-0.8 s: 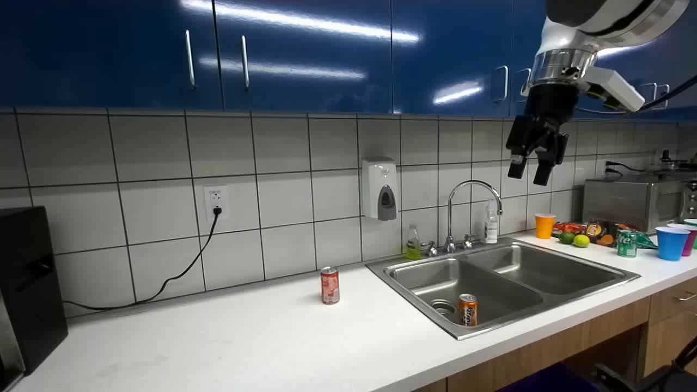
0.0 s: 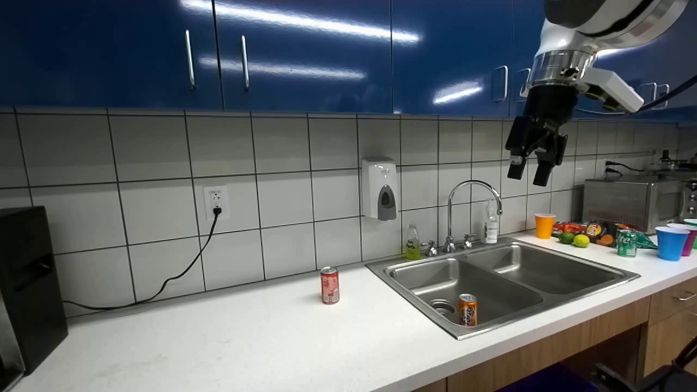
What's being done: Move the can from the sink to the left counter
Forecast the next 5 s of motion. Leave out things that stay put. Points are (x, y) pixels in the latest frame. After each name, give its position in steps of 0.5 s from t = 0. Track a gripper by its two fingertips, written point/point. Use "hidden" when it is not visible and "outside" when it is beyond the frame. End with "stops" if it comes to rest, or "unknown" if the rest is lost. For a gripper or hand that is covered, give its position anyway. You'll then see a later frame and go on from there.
gripper: (537, 185)/(516, 179) (527, 201)/(504, 198) (524, 234)/(500, 233) (511, 254)/(487, 255) (498, 272)/(475, 275) (497, 280)/(476, 284) (496, 289)/(476, 294) (489, 296)/(470, 303) (487, 300)/(468, 307) (481, 301)/(463, 308) (475, 301)/(460, 306)

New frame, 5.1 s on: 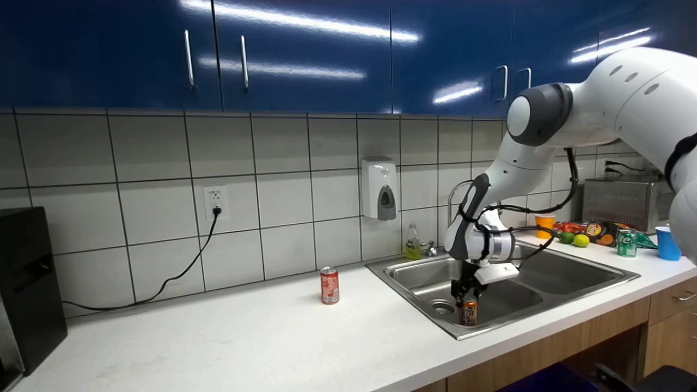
orange Fanta can: (468, 310) (467, 308) (464, 294) (463, 272) (451, 260) (429, 273) (419, 290) (417, 303) (414, 320) stops
gripper: (474, 301)/(460, 307) (471, 302)/(459, 307) (466, 289)/(454, 293) (468, 261)/(456, 265) (458, 245)/(446, 249) (429, 258)/(419, 264) (417, 275)/(407, 283) (418, 287)/(408, 296) (415, 302)/(406, 312) (415, 300)/(402, 313) (418, 292)/(403, 306)

